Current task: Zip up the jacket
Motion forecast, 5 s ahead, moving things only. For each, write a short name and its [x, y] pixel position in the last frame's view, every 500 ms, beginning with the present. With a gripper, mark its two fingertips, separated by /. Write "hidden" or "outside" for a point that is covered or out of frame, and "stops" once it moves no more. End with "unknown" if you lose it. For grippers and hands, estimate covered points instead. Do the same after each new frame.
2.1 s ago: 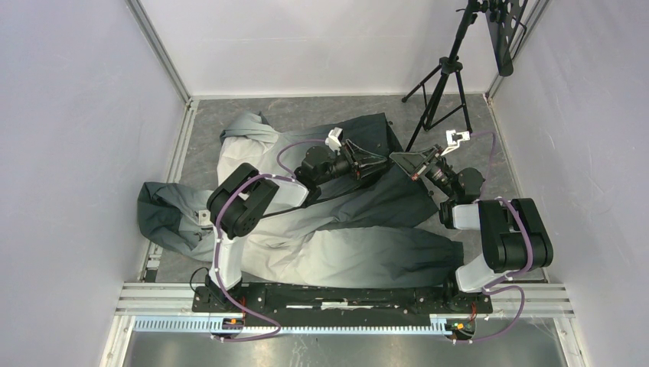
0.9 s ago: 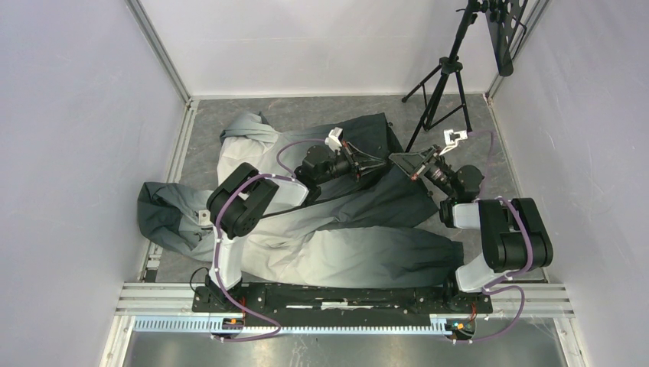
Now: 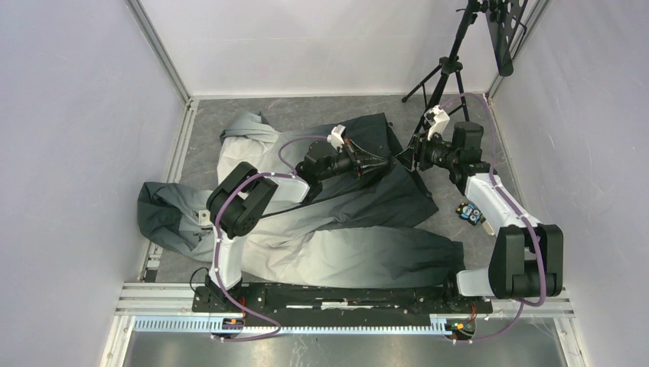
grey gradient hooded jacket: [312, 206] [312, 206] [312, 206] [312, 206] [316, 203] [323, 198] [319, 199] [327, 198] [333, 198] stops
robot's left gripper: [387, 161]/[387, 161] [386, 160]/[386, 160] [386, 160]/[386, 160] [378, 177]/[378, 177] [333, 178]/[333, 178] [248, 187]/[248, 187] [231, 194]/[231, 194] [259, 207]/[259, 207] [278, 205]/[278, 205] [279, 200]/[279, 200] [251, 198]/[273, 186]
robot's right gripper: [395, 158]/[404, 154] [389, 159]/[394, 156] [389, 155]/[389, 155] [398, 158]/[398, 158] [418, 154]/[418, 154] [434, 158]/[434, 158] [420, 163]/[420, 163] [432, 159]/[432, 159] [438, 156]/[438, 156] [440, 155]/[440, 155] [423, 149]/[441, 147]

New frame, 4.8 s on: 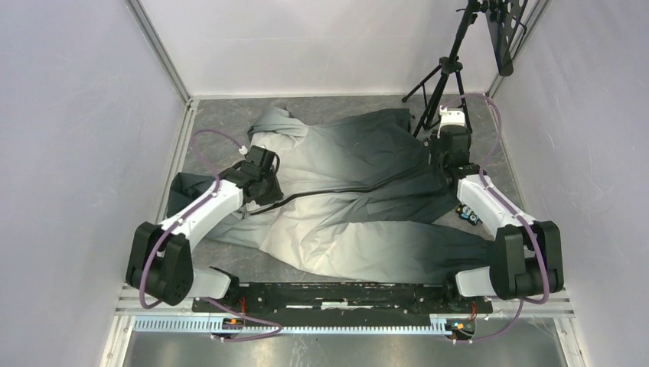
robot's left gripper: [274, 199]/[281, 197] [229, 202]/[248, 183] [242, 210]/[253, 198] [246, 209]/[249, 205] [247, 208]/[249, 205] [248, 207]/[249, 205] [246, 209]/[247, 207] [243, 206]/[244, 205] [237, 218]/[253, 199] [247, 226]/[247, 226] [233, 222]/[238, 212]
robot's right gripper: [436, 151]/[445, 151] [373, 156]/[393, 149] [283, 208]/[290, 194] [263, 211]/[269, 196] [268, 208]/[275, 194] [273, 204]/[276, 199] [282, 202]/[282, 202] [283, 202]/[283, 202] [281, 201]/[281, 201] [282, 201]/[282, 201] [275, 198]/[275, 198]

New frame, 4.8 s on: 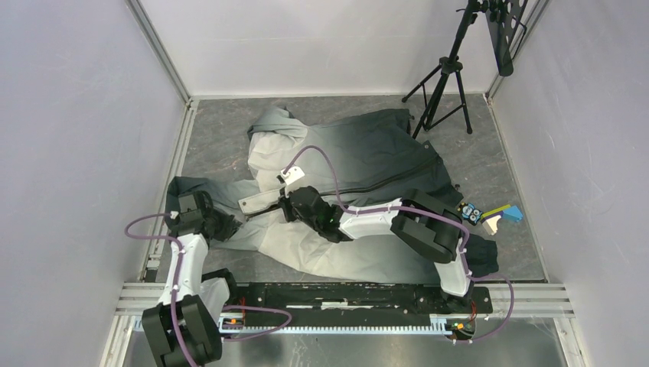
robot's left gripper: [238, 224]/[239, 223] [242, 201]/[246, 196] [254, 210]/[254, 210] [245, 207]/[245, 207] [262, 209]/[262, 209] [249, 208]/[249, 208] [264, 197]/[278, 188] [281, 208]/[292, 196] [287, 206]/[294, 196] [291, 202]/[295, 196] [294, 200]/[296, 197]
robot's right gripper: [280, 200]/[280, 200] [276, 199]/[276, 199] [289, 200]/[289, 200] [286, 201]/[286, 201] [291, 199]/[291, 199] [299, 195]/[299, 195] [301, 193]/[314, 186] [306, 205]/[317, 211] [311, 203]/[320, 210] stops

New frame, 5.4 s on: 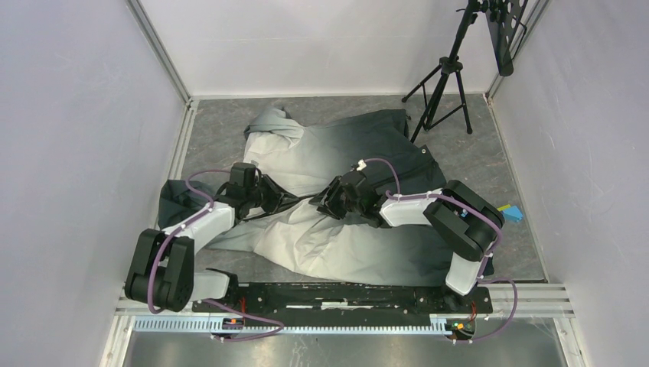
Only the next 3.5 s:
robot's left gripper: [296, 200]/[297, 198] [296, 200]/[296, 200] [288, 203]/[288, 203] [218, 214]/[218, 214] [243, 198]/[252, 183] [270, 208]/[280, 191] [248, 162]/[270, 149] [269, 109]/[291, 128]
robot's right gripper: [312, 201]/[319, 207] [307, 193]/[317, 202] [309, 195]/[309, 195] [326, 185]/[326, 185] [311, 194]/[329, 197] [333, 216]/[351, 200] [363, 170]/[390, 153] [438, 129]/[480, 120]

